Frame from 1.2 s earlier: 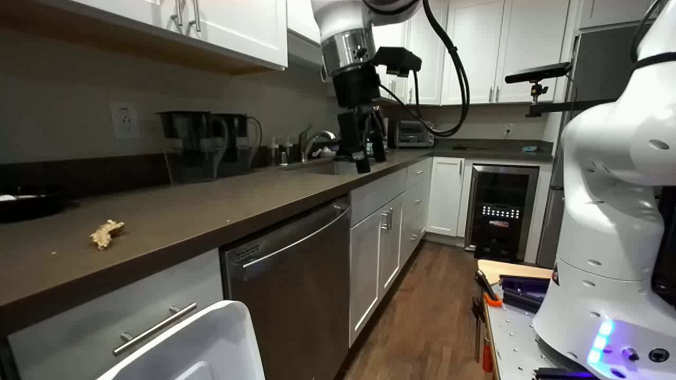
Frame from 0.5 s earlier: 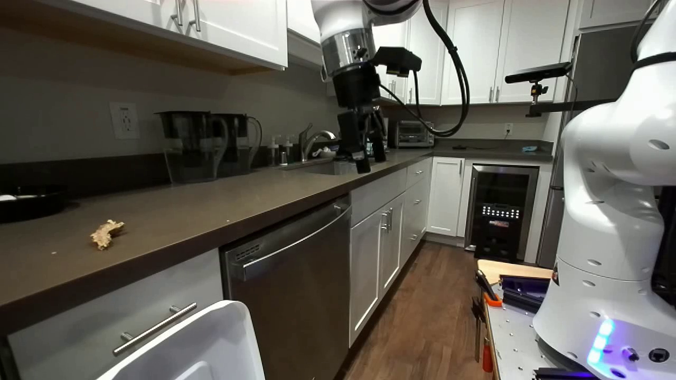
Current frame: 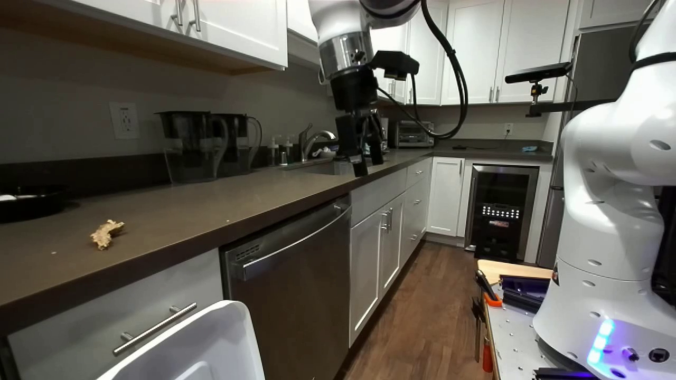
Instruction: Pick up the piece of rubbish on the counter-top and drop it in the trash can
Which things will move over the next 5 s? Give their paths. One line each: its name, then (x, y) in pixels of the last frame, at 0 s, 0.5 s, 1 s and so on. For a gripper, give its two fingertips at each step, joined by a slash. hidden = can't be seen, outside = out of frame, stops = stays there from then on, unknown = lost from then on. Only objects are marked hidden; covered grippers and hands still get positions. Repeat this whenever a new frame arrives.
gripper: (378, 165)/(363, 177) (345, 193)/(328, 208) (286, 193)/(260, 207) (224, 211)/(186, 225) (178, 240)/(130, 257) (167, 227)/(115, 242) (164, 229)/(112, 245) (140, 231)/(79, 246) (126, 235)/(77, 249) (110, 236)/(91, 242) (101, 235)/(88, 239)

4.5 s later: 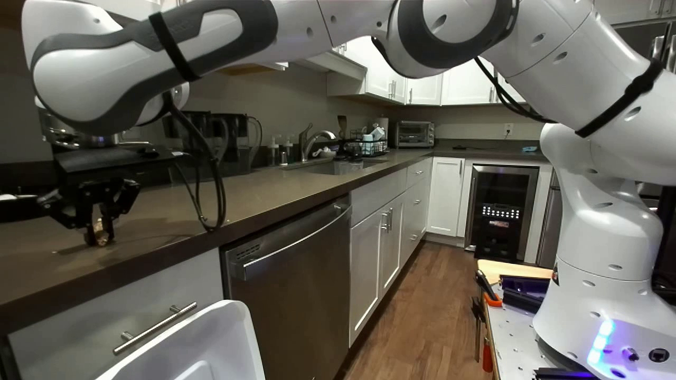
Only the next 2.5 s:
crumpled brown paper scrap: (100, 232) (93, 229) (117, 210) (134, 196) hidden hidden
gripper: (109, 236)/(92, 241) (100, 234)/(88, 238) (114, 210)/(100, 213) (159, 202)/(146, 205) (244, 211)/(233, 215) (296, 193)/(267, 199)

